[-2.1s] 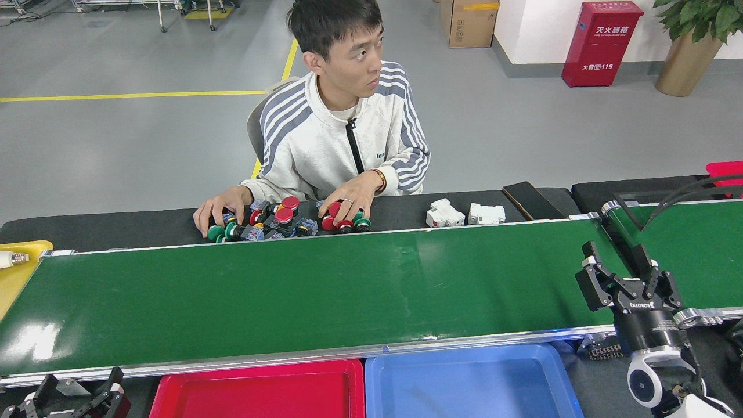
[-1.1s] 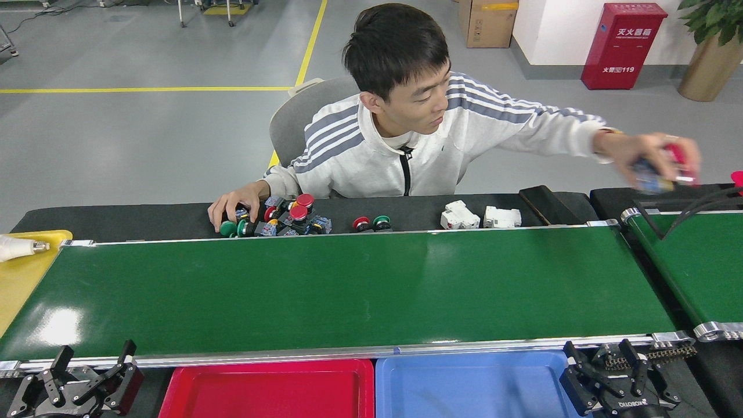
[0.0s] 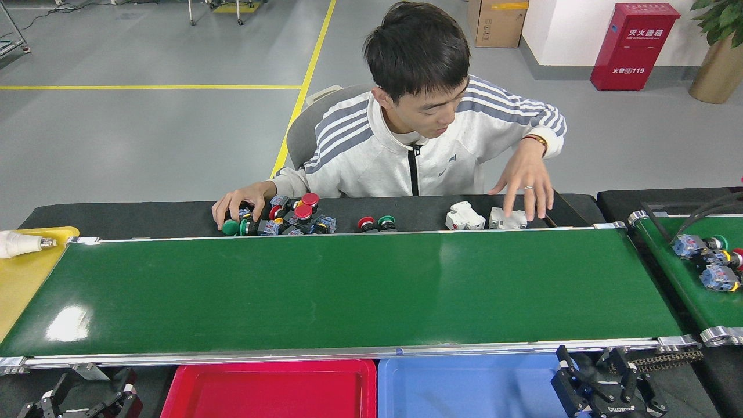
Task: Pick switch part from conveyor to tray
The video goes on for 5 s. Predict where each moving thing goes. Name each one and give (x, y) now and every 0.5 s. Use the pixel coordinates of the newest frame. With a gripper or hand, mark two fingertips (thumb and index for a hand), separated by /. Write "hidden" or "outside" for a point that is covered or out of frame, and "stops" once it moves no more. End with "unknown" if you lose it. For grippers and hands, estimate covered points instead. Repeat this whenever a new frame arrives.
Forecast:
red push-button switch: (724, 258) (683, 258) (616, 262) (566, 261) (543, 261) (522, 259) (510, 253) (492, 252) (444, 267) (307, 368) (294, 391)
red push-button switch: (724, 279) (682, 279) (604, 278) (565, 280) (541, 278) (518, 274) (502, 262) (483, 261) (434, 280) (311, 389) hidden
green push-button switch: (699, 245) (680, 244) (653, 251) (625, 259) (604, 263) (580, 264) (563, 262) (544, 262) (525, 268) (507, 271) (482, 271)
white circuit breaker: (507, 218) (568, 186) (727, 240) (708, 259) (674, 263) (637, 273) (614, 277) (595, 281) (574, 284) (555, 287) (529, 288)
green push-button switch: (387, 223) (380, 223) (378, 223) (376, 223) (383, 223) (398, 224) (406, 222) (626, 189) hidden (719, 289) (655, 300)
red push-button switch: (367, 224) (360, 224) (358, 224) (356, 224) (366, 222) (389, 219) (399, 213) (642, 186) hidden (735, 263) (703, 271)
green push-button switch: (280, 210) (273, 211) (271, 212) (274, 211) (302, 214) (350, 223) (373, 218) (612, 179) hidden hidden hidden
yellow push-button switch: (296, 208) (289, 209) (288, 210) (289, 210) (307, 205) (341, 195) (359, 200) (366, 201) (369, 201) (383, 203) (407, 196)
red push-button switch: (303, 217) (296, 218) (294, 218) (296, 218) (314, 218) (339, 216) (352, 213) (364, 215) (368, 216) (377, 216) (386, 217)
red push-button switch: (310, 203) (303, 204) (301, 205) (301, 204) (313, 201) (330, 198) (338, 202) (346, 203) (351, 203) (368, 205) (403, 210)
yellow push-button switch: (272, 226) (265, 228) (262, 228) (266, 229) (285, 227) (307, 222) (313, 223) (317, 222) (320, 222) (326, 219) (326, 219)
red push-button switch: (277, 211) (271, 212) (268, 213) (271, 213) (290, 214) (317, 219) (326, 220) (331, 219) (335, 218) (342, 217) (342, 217)
red push-button switch: (322, 224) (315, 225) (313, 226) (315, 226) (313, 227) (299, 230) (300, 230) (305, 229) (307, 229) stops
green push-button switch: (248, 225) (241, 226) (239, 227) (242, 228) (258, 224) (273, 217) (278, 216) (282, 215) (285, 214) (293, 212) (292, 212)
green push-button switch: (232, 226) (224, 229) (222, 229) (228, 231) (251, 232) (275, 229) (281, 230) (284, 229) (286, 229) stops
green push-button switch: (246, 215) (238, 216) (236, 216) (245, 217) (268, 217) (286, 218) (292, 217) (297, 216) (300, 216) (308, 215) (307, 215)
human hand on the left: (258, 219)/(237, 221) (250, 221)/(229, 222) (246, 222)/(226, 223) (255, 220)/(235, 222) (294, 206)/(274, 210) (347, 181)/(329, 189) (368, 197)/(354, 199) (375, 198)/(361, 202) (380, 198)/(365, 201) (393, 199)/(382, 204) (410, 185)/(401, 196)
human hand on the right: (492, 193)/(507, 215) (544, 186)/(559, 191) (650, 211)/(667, 210) (479, 198)/(480, 215) (376, 211)/(362, 225) (382, 205)/(370, 215) (381, 203)/(390, 215) (598, 184)/(626, 177) (712, 255)/(717, 241) (476, 180)/(476, 191) (402, 187)/(408, 204)
robot's left gripper: (73, 379)/(132, 375) (73, 380)/(131, 376) (66, 381)/(125, 376) (63, 379)/(123, 374) (63, 377)/(123, 372) (64, 375)/(123, 369) (65, 371)/(125, 366) (63, 373)/(122, 368) (62, 375)/(122, 370) (61, 364)/(121, 360) (58, 362)/(119, 359)
robot's right gripper: (616, 351)/(565, 349) (616, 342)/(565, 340) (617, 334)/(566, 333) (612, 309)/(564, 306) (580, 285)/(534, 287) (549, 271)/(504, 279) (531, 253)/(488, 260) (496, 255)/(477, 260) (447, 261)/(430, 270) (321, 349)/(299, 406) (451, 325)/(415, 346)

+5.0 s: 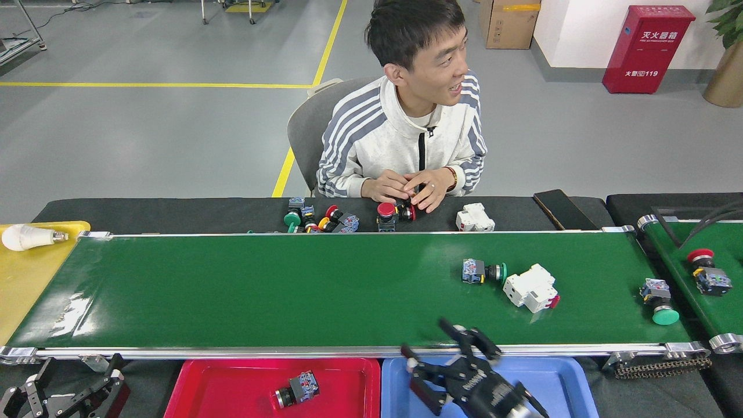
red push-button switch: (295, 390) (293, 391) (295, 390) (295, 390) (291, 392) (287, 393) (282, 395) (272, 397) stops
green push-button switch: (484, 272) (459, 271) (437, 272) (412, 272) (384, 271) (352, 272) (321, 274) (282, 277) (251, 282) (230, 284) (262, 311)
white circuit breaker: (532, 288) (506, 287) (483, 287) (457, 286) (452, 295) (485, 369) (495, 410) (499, 403) stops
white circuit breaker: (474, 218) (472, 218) (474, 218) (474, 218) (471, 217) (464, 217) (456, 215) (439, 212) (432, 212) stops
green push-button switch: (658, 301) (632, 300) (609, 302) (583, 302) (553, 302) (519, 300) (485, 299) (445, 296) (415, 296) (399, 294) (318, 387)
red push-button switch: (707, 272) (661, 276) (625, 282) (599, 282) (570, 282) (537, 280) (504, 278) (463, 275) (431, 272) (408, 267) (386, 273)
green push-button switch: hidden (729, 265) (690, 275) (637, 286) (601, 287) (567, 285) (534, 282) (493, 278) (461, 278) (436, 280) (415, 284)
yellow push-button switch: (409, 195) (410, 198) (420, 195) (424, 189) hidden (722, 247) (675, 246) (626, 246) (600, 268) (575, 270) (557, 275)
red push-button switch: (387, 217) (389, 219) (404, 216) (420, 206) hidden hidden (697, 241) (655, 238) (620, 243) (583, 252) (565, 256)
red push-button switch: (404, 211) (404, 208) (416, 206) (426, 200) hidden hidden (721, 240) (673, 231) (642, 232) (608, 237) (596, 256)
yellow push-button switch: (326, 219) (325, 219) (326, 219) (326, 219) (324, 219) (317, 221) (309, 222) (305, 223) (367, 209) (416, 182) (447, 205)
red push-button switch: (342, 217) (340, 218) (342, 217) (341, 217) (339, 218) (332, 219) (325, 220) (317, 220) (361, 200) (409, 169) (445, 207)
red push-button switch: (313, 229) (311, 229) (313, 229) (313, 229) (310, 229) (303, 229) (295, 231) (290, 232) (345, 225) (367, 217) (371, 217)
green push-button switch: (293, 212) (291, 212) (293, 212) (293, 212) (290, 212) (283, 214) (274, 216) (267, 222) (332, 215) (351, 217) (354, 217)
green push-button switch: (293, 228) (291, 228) (293, 228) (293, 228) (290, 228) (283, 229) (275, 231) (276, 233) (372, 226) (397, 223) (401, 224)
green push-button switch: (308, 215) (306, 215) (308, 215) (308, 215) (304, 215) (298, 216) (290, 218) (285, 219) (337, 209) hidden hidden
human hand on the left: (413, 186)/(407, 196) (404, 190)/(395, 207) (408, 194)/(409, 217) (406, 192)/(411, 219) (416, 198)/(418, 216) (378, 192)/(374, 204) (291, 184)/(273, 194) (243, 226)/(226, 242) (323, 219)/(313, 233) (354, 197)/(356, 216) (360, 199)/(362, 219)
human hand on the right: (405, 188)/(413, 203) (412, 188)/(412, 206) (431, 190)/(430, 207) (433, 184)/(431, 207) (661, 208)/(661, 208) (636, 222)/(639, 218) (442, 160)/(431, 172) (408, 166)/(400, 180) (358, 189)/(373, 202) (399, 170)/(418, 176) (419, 198)/(437, 214)
robot's left gripper: (58, 362)/(118, 359) (57, 362)/(118, 360) (57, 361)/(118, 359) (58, 361)/(118, 359) (54, 363)/(115, 361) (61, 366)/(121, 365) (197, 286)/(241, 299) (228, 282)/(268, 296) (223, 284)/(263, 295) (227, 281)/(253, 285) (255, 288)/(273, 293)
robot's right gripper: (430, 322)/(396, 348) (569, 316)/(519, 310) (509, 303)/(462, 306) (477, 274)/(434, 280) (435, 272)/(429, 274) (530, 370)/(488, 398) (529, 339)/(479, 341) (464, 300)/(416, 308) (419, 289)/(410, 291) (402, 292)/(398, 293) (341, 359)/(303, 404)

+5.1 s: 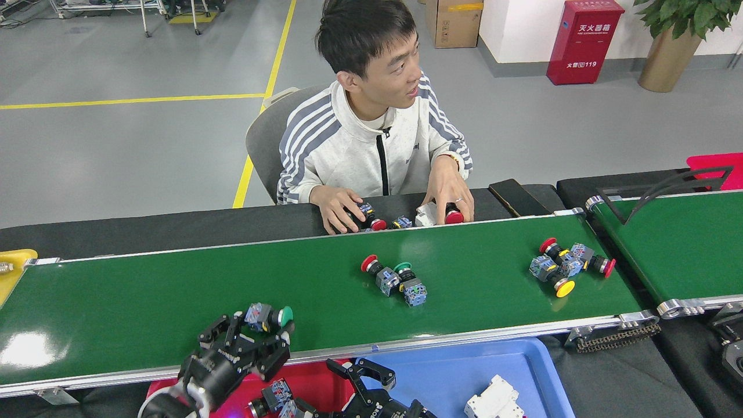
red push-button switch: (271, 399) (277, 398) (292, 398) (298, 396) (298, 396) (296, 395) (292, 396) (291, 397) (293, 396) (294, 396) (300, 394)
green push-button switch: (269, 317) (235, 376) (234, 390) (241, 387) (241, 387) hidden hidden (236, 390) (237, 389) stops
white circuit breaker: (495, 402) hidden (512, 411) (512, 415) (517, 413) (515, 413) (511, 411) (512, 409) (514, 409) (514, 410) (522, 412)
white circuit breaker: (432, 214) (456, 203) (511, 176) hidden (736, 267) (723, 270) (699, 273) (654, 281) (624, 288) (600, 290) (586, 294)
green push-button switch: (298, 410) (295, 416) (307, 415) (313, 415) (313, 415) (312, 415) (307, 415) stops
red push-button switch: (381, 274) (364, 278) (356, 278) (339, 278) (313, 278) (287, 278) (257, 279) (233, 270) (209, 262) (186, 264) (172, 260)
green push-button switch: (410, 284) (392, 287) (384, 290) (367, 290) (339, 290) (313, 290) (283, 291) (259, 287) (245, 296) (264, 361) (259, 388)
yellow push-button switch: (553, 276) (537, 282) (533, 292) (516, 293) (494, 284) (469, 273) (419, 297) (327, 404) hidden hidden hidden
red push-button switch: (561, 257) (548, 263) (545, 273) (530, 276) (505, 272) (484, 267) (435, 290) (346, 393) (338, 403) stops
red push-button switch: (593, 260) (581, 268) (579, 279) (565, 281) (542, 275) (517, 268) (485, 266) (459, 266) (438, 268) (414, 269) (398, 270)
yellow push-button switch: (454, 211) (468, 209) (497, 220) (507, 223) (506, 222) (504, 222) (496, 220) (493, 219) (534, 227) (716, 269) (676, 281)
red push-button switch: (454, 216) (476, 205) (531, 178) hidden hidden hidden hidden (581, 182) (547, 216) (733, 252) (724, 264)
red push-button switch: (371, 217) (380, 218) (399, 218) (410, 218) (408, 218) (406, 218) (401, 218) (398, 218) (401, 218) (402, 218) (417, 221)
green push-button switch: (354, 217) (362, 218) (381, 217) (391, 217) (390, 217) (388, 217) (382, 217) (379, 217) (383, 217) (383, 217) (412, 220)
green push-button switch: (402, 224) (410, 225) (429, 226) (439, 226) (437, 226) (436, 226) (430, 225) stops
human hand on the left: (361, 200)/(363, 219) (369, 202)/(371, 221) (390, 205)/(391, 222) (398, 206)/(400, 223) (397, 206)/(399, 222) (395, 206)/(397, 223) (389, 206)/(392, 223) (387, 206)/(390, 223) (390, 206)/(393, 223) (391, 206)/(394, 224) (409, 202)/(408, 224)
human hand on the right: (424, 206)/(441, 223) (457, 202)/(464, 210) (566, 216)/(571, 184) (740, 261)/(742, 242) (732, 273)/(742, 260) (712, 266)/(741, 258) (674, 250)/(710, 252) (558, 184)/(576, 193) (530, 218)/(542, 222) (717, 248)/(734, 243) (574, 221)/(574, 234)
robot's left gripper: (268, 312)/(287, 321) (220, 363)/(259, 389) (102, 372)/(157, 367) (145, 351)/(198, 355) (252, 307)/(299, 318) (268, 298)/(314, 307) (258, 301)/(304, 306) (232, 282)/(275, 280) (251, 296)/(256, 296) (235, 360)/(275, 390) (165, 352)/(215, 356)
robot's right gripper: (339, 361)/(302, 407) (520, 339)/(474, 347) (587, 326)/(535, 321) (541, 297)/(493, 297) (534, 277)/(488, 277) (474, 264)/(468, 265) (417, 296)/(415, 296) (346, 388)/outside (500, 330)/(460, 341) (586, 345)/(536, 341) (607, 312)/(558, 303)

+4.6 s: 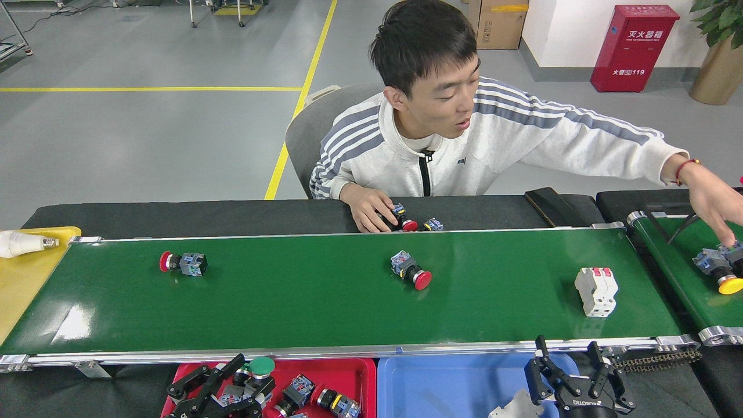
green push-button switch: (237, 389) (243, 385) (244, 383) (240, 384) hidden hidden hidden (244, 382) (246, 381) stops
white circuit breaker: (597, 291) (583, 294) (541, 315) (457, 367) (406, 406) (405, 406) (407, 406) (410, 406) (413, 406) stops
red push-button switch: (183, 264) (170, 259) (148, 259) (116, 264) (88, 266) (63, 267) (39, 272) (19, 280) (18, 280) (22, 277) (24, 276)
green push-button switch: (260, 374) (259, 391) (256, 403) (253, 404) hidden hidden hidden (251, 397) (254, 399) stops
red push-button switch: (338, 403) (344, 402) (345, 402) (340, 402) (337, 403) (337, 403) (339, 402) (347, 397) (352, 394) stops
red push-button switch: (411, 269) (394, 270) (371, 271) (340, 271) (312, 273) (286, 272) (283, 273) (297, 361) hidden hidden hidden
yellow push-button switch: (719, 271) (665, 283) (621, 291) (590, 288) (560, 286) (534, 286) (511, 287) (495, 289) (491, 279) (487, 266) (447, 280)
red push-button switch: (736, 257) (722, 265) (680, 275) (616, 283) (589, 282) (563, 281) (541, 281) (525, 278) (515, 272) (506, 266) (468, 277)
red push-button switch: (403, 218) (421, 221) (432, 219) (497, 216) (645, 234) (705, 261) (646, 287) (608, 304) (589, 308) (569, 310) (544, 312)
green push-button switch: (384, 217) (418, 221) (441, 222) (513, 223) (672, 237) (739, 252) (721, 254) (699, 263) (664, 274) (625, 285) (600, 286)
green push-button switch: (433, 225) (427, 227) (417, 228) (405, 229) (402, 229) (406, 228) (410, 224) (427, 220) (528, 209) (652, 208) (725, 280)
green push-button switch: hidden hidden hidden (397, 223) hidden hidden (394, 225) (416, 224) (540, 214) (673, 203) hidden
human hand on the left: (392, 207)/(396, 224) (413, 201)/(410, 223) (420, 200)/(416, 223) (411, 205)/(409, 224) (408, 210)/(409, 224) (410, 212)/(411, 224) (400, 207)/(398, 222) (414, 204)/(412, 220) (422, 204)/(422, 217) stops
human hand on the right: (726, 240)/(730, 245) (538, 216)/(536, 231) (423, 205)/(425, 221) (480, 214)/(500, 223) (617, 224)/(646, 237) (630, 222)/(649, 235) (434, 216)/(449, 222) (411, 202)/(427, 225) (510, 198)/(534, 211) (637, 205)/(667, 201) (707, 228)/(712, 228)
robot's left gripper: (236, 361)/(274, 391) (139, 356)/(192, 352) (164, 340)/(215, 342) (287, 286)/(333, 295) (291, 282)/(335, 288) (266, 272)/(307, 272) (272, 261)/(278, 261) (280, 352)/(315, 392) (204, 328)/(253, 343) (140, 345)/(196, 344) (139, 344)/(194, 343)
robot's right gripper: (593, 344)/(543, 339) (599, 299)/(562, 292) (569, 291)/(568, 291) (471, 352)/(428, 379) (585, 353)/(537, 352) (580, 329)/(529, 327) (531, 300)/(484, 300) (535, 299)/(488, 299) (533, 285)/(487, 285) (499, 269)/(492, 270) (463, 270)/(461, 270)

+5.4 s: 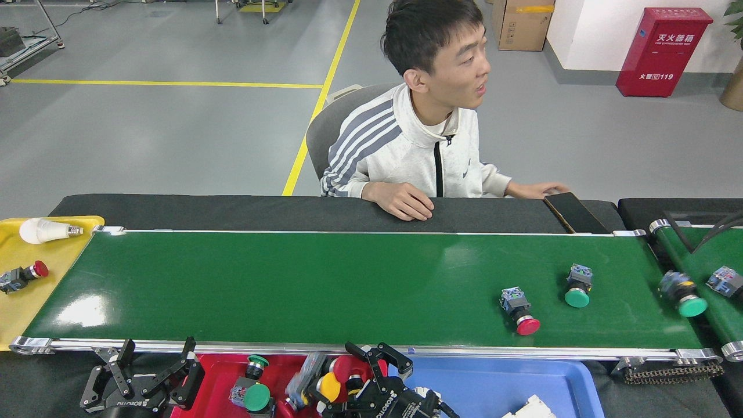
red push-button switch: (305, 391) (294, 392) (296, 391) (296, 391) (296, 391) (297, 391) (295, 392) (287, 395) hidden hidden hidden
green push-button switch: (250, 380) (246, 382) (247, 381) (247, 381) (247, 381) (248, 380) (250, 380) hidden (236, 385) stops
white circuit breaker: (529, 415) (528, 415) hidden (529, 415) (529, 415) (530, 415) (532, 416) hidden (513, 412) hidden hidden
red push-button switch: (24, 276) (19, 279) (21, 278) (23, 277) (23, 276) (24, 275) (21, 277) (5, 287) stops
green push-button switch: (260, 401) (250, 403) (251, 403) (252, 402) (252, 402) (253, 401) (251, 402) (243, 408) hidden hidden hidden
red push-button switch: (341, 372) (321, 401) (322, 402) (323, 401) (323, 401) (323, 401) (320, 403) (312, 405) stops
red push-button switch: (519, 311) (493, 310) (466, 310) (441, 309) (407, 320) (360, 351) (313, 387) (306, 390) stops
green push-button switch: (578, 286) (553, 285) (526, 284) (504, 284) (478, 284) (454, 284) (426, 284) (388, 282) (361, 282) (340, 282) (314, 301)
green push-button switch: (683, 294) (635, 299) (608, 301) (584, 301) (558, 301) (533, 301) (504, 300) (465, 296) (435, 296) (404, 292) (371, 287)
green push-button switch: (729, 284) (676, 307) (639, 315) (615, 315) (588, 315) (561, 315) (532, 313) (492, 309) (460, 307) (428, 302) (396, 291)
human hand on the left: (433, 207)/(431, 216) (434, 171)/(436, 179) outside outside outside outside outside outside outside outside outside
robot's left gripper: (137, 344)/(193, 342) (141, 348)/(196, 348) (141, 346)/(196, 348) (130, 345)/(185, 348) (129, 346)/(184, 349) (131, 346)/(185, 350) (138, 346)/(191, 352) (298, 289)/(345, 312) (325, 282)/(368, 300) (318, 278)/(352, 290) (330, 286)/(335, 288)
robot's right gripper: (357, 343)/(319, 387) (479, 322)/(429, 333) (525, 320)/(472, 319) (467, 304)/(419, 311) (416, 306)/(415, 306) (357, 343)/(315, 383) (470, 325)/(418, 333) (555, 331)/(500, 328) (501, 312)/(455, 325) (423, 293)/(382, 310) (388, 293)/(386, 294)

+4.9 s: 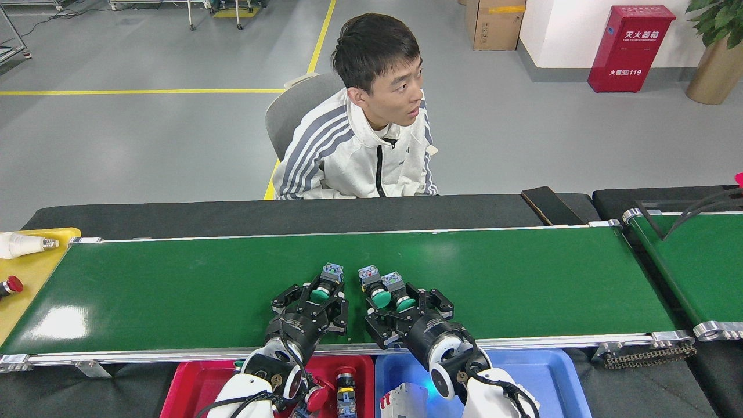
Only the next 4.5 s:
green push-button switch: hidden hidden (231, 411) (206, 412) (202, 413) (195, 415) (190, 417) (193, 416) (197, 415) (199, 415)
green push-button switch: (326, 283) (275, 356) (260, 375) (254, 384) (253, 388) (246, 392) (241, 395) (244, 393) (249, 391) (251, 390)
green push-button switch: (375, 287) (359, 286) (297, 368) (288, 396) (286, 405) (278, 407) (273, 409) (275, 408) (281, 407) (282, 406)
green push-button switch: (398, 293) (388, 286) (319, 353) (308, 370) (306, 374) (299, 376) (295, 379) (297, 378) (302, 376) (303, 375)
robot's left gripper: (331, 285)/(335, 286) (262, 353)/(292, 378) (189, 355)/(237, 372) (129, 357)/(185, 354) (115, 363)/(171, 362) (98, 372)/(156, 370) (85, 385)/(144, 382) (85, 385)/(144, 382) (84, 376)/(143, 374) unknown
robot's right gripper: (394, 291)/(381, 295) (388, 293)/(388, 293) (347, 343)/(309, 384) (321, 369)/outside (462, 286)/(415, 297) (650, 334)/(593, 328) (652, 355)/(595, 351) (649, 352)/(592, 349) (645, 352)/(589, 349) unknown

